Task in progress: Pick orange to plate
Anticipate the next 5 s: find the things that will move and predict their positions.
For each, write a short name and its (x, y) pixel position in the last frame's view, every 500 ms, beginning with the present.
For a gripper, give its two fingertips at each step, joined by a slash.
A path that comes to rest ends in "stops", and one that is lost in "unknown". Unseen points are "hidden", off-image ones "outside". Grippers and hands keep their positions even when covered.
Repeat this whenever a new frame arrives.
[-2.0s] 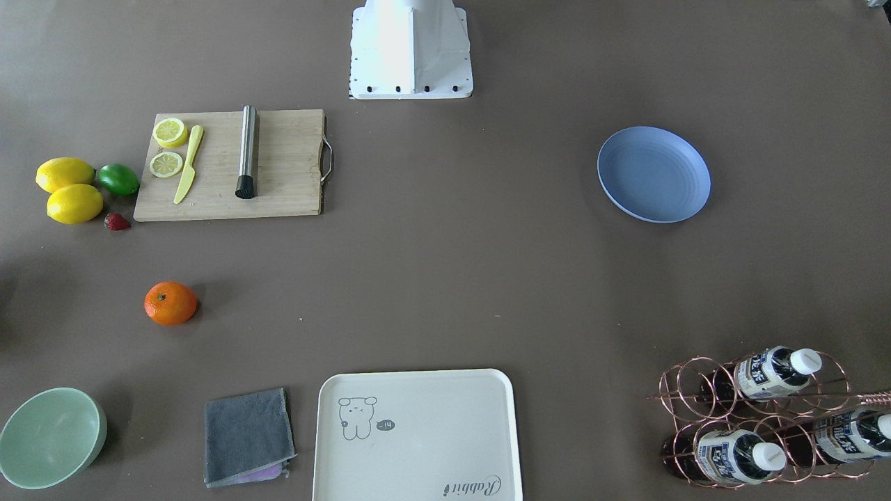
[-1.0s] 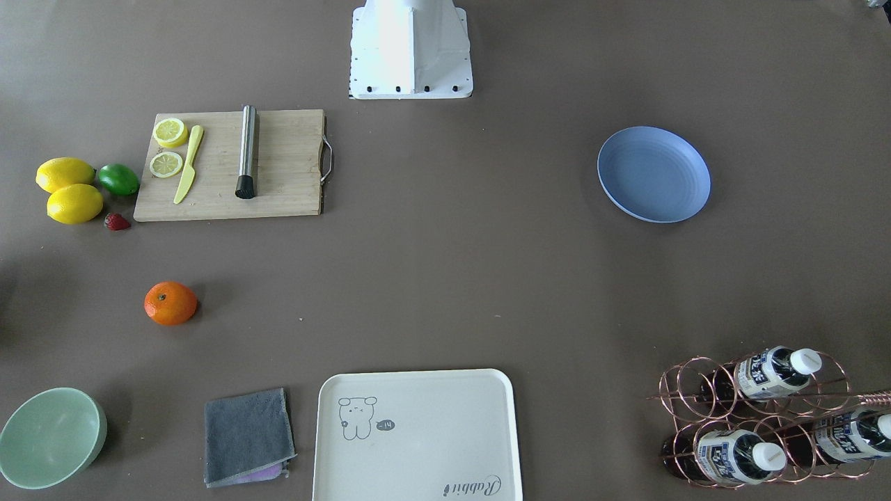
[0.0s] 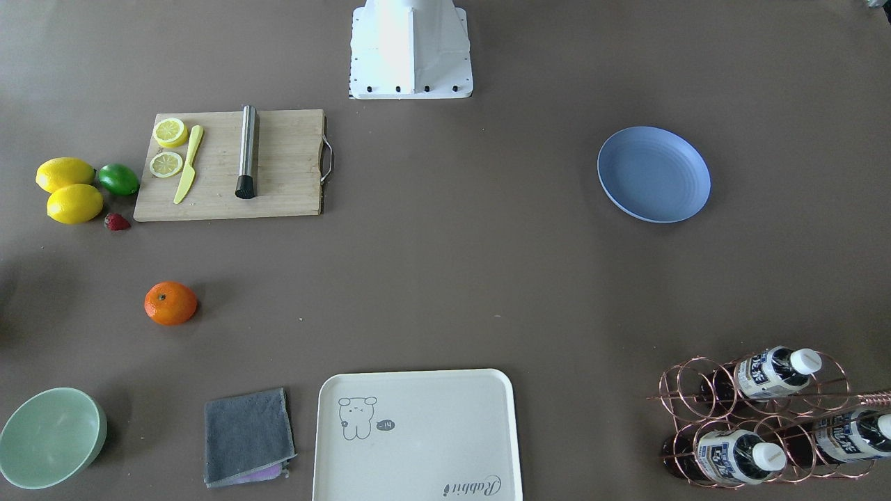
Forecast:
blue plate: (654, 174) (654, 174) (654, 174) (654, 174) (654, 174) (654, 174) (654, 174) (645, 176) (624, 182) (567, 198) (496, 218)
robot's left gripper: outside outside outside/(862, 187) (831, 190)/(788, 179) (760, 188)/(722, 180) (729, 188)/(693, 180) (714, 191)/(687, 185) (701, 191)/(693, 189) (680, 188)/(678, 187) (596, 221)/(594, 220) (492, 234)/(490, 233)
robot's right gripper: outside outside outside (35, 228)/outside (67, 229)/(11, 234) stops

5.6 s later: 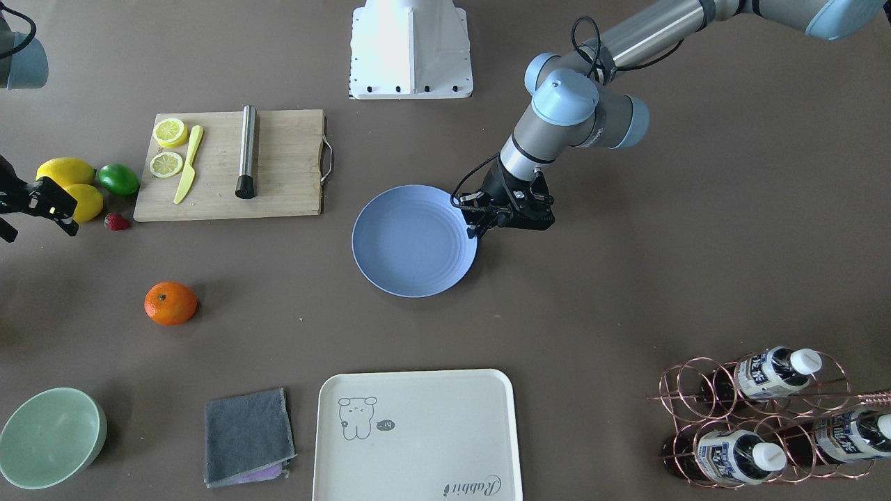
orange: (170, 303) (170, 303) (170, 303) (170, 303) (170, 303) (170, 303) (174, 303) (178, 303) (227, 289) (309, 264) (391, 240)
robot's left gripper: (473, 239)/(468, 239) (555, 254)/(520, 250) (769, 247)/(715, 241) outside outside outside stops
robot's right gripper: (74, 232)/(17, 238) (95, 248)/(36, 254) (152, 274)/(91, 278) (174, 282)/(114, 286) (185, 297)/(129, 300) (199, 297)/(146, 300) (202, 297)/(150, 300) (207, 299)/(163, 302) (304, 278)/(264, 277) (403, 246)/(365, 240) (434, 237)/(397, 230)

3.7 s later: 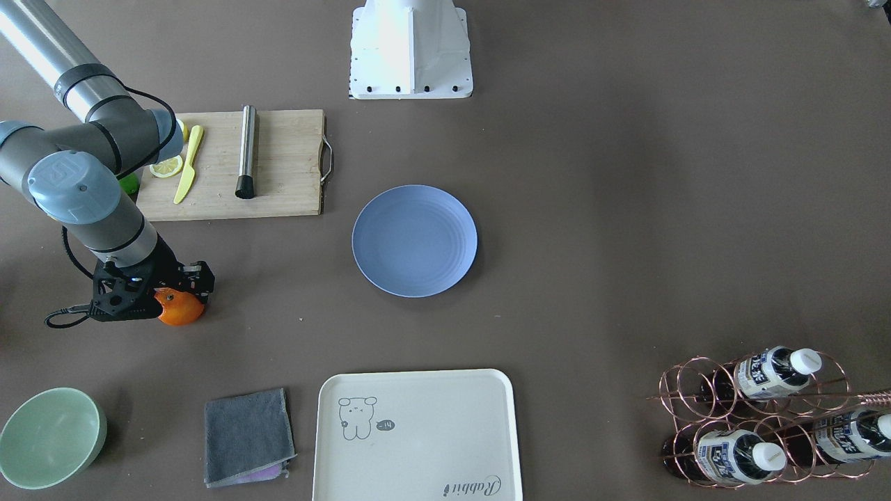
orange: (180, 303) (262, 279) (344, 254) (415, 233) stops
robot's right gripper: (232, 293)/(190, 296) (358, 261)/(318, 257) (423, 241)/(386, 234) (436, 236)/(398, 230) (440, 236)/(394, 229) (418, 247)/(366, 241) (232, 273)/(168, 275) (3, 254)/outside outside outside outside

